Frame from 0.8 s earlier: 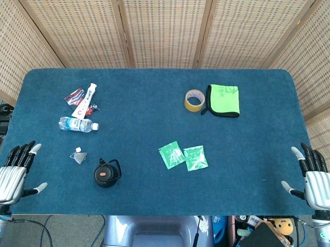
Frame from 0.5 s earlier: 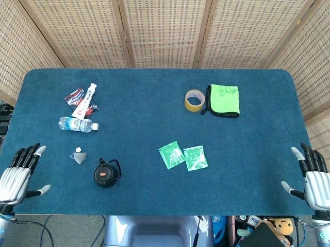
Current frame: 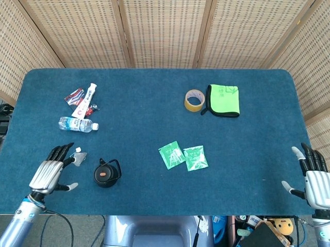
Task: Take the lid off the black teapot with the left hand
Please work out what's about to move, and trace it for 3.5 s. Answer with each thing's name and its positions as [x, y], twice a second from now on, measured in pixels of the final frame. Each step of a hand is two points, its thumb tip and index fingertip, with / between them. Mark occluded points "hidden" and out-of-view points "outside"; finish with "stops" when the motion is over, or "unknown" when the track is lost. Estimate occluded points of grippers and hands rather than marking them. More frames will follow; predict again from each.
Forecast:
black teapot lid with orange knob: [103, 174] [103, 174] [103, 174] [103, 174] [103, 174] [97, 170] [86, 169] [83, 171]
left robot hand: [77, 184]/[78, 164] [93, 179]/[94, 168] [100, 179]/[102, 170] [101, 178]/[103, 171] [102, 177]/[103, 172] [96, 173]/[97, 168] [85, 172]/[85, 167] [81, 177]/[82, 154]

